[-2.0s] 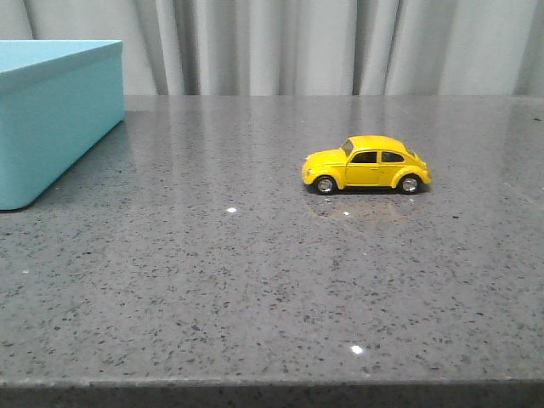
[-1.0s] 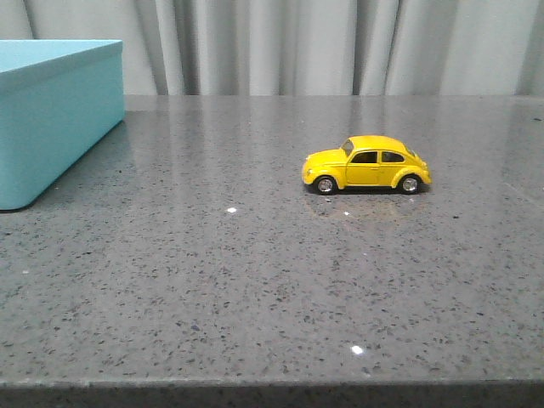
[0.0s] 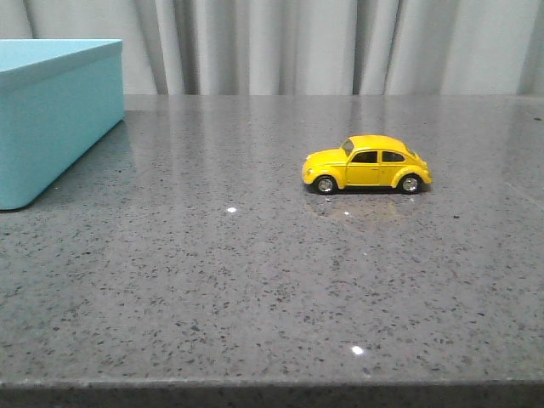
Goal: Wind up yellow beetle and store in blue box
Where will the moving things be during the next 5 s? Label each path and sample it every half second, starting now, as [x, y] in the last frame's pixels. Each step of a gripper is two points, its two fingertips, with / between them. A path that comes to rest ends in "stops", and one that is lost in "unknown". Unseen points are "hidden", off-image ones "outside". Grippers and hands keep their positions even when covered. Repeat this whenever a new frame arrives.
yellow toy beetle car: [366, 165] [366, 165] [366, 165] [366, 165] [366, 165] [366, 165] [366, 165] [364, 165] [360, 165] [407, 162] [455, 160]
right gripper: outside outside outside outside outside [430, 65]/[502, 77] [378, 112]/[458, 119] [350, 140]/[431, 146] [339, 156]/[416, 162] [389, 153]/[466, 154] [439, 150]/[516, 145]

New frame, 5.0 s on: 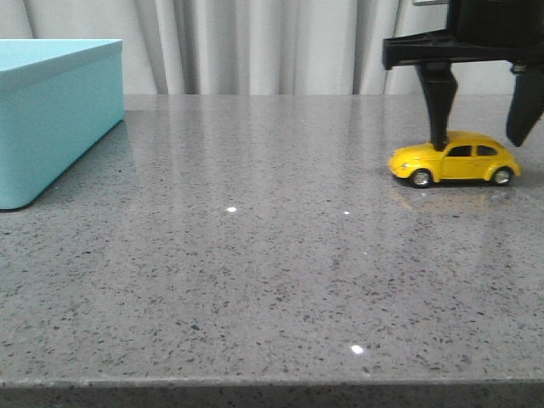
yellow toy beetle car: [455, 160] [494, 159] [378, 159] [167, 161] [128, 161] [120, 161] [120, 161] [119, 162] [117, 162] [125, 140] [166, 28]
left gripper: outside outside outside outside outside outside [143, 33]/[162, 22] [141, 82]/[156, 70] [139, 131]/[151, 118] [137, 170]/[146, 156] outside
right gripper: [439, 150]/[516, 145] [481, 150]/[542, 145] [476, 18]/[542, 14] outside outside outside outside outside outside outside outside

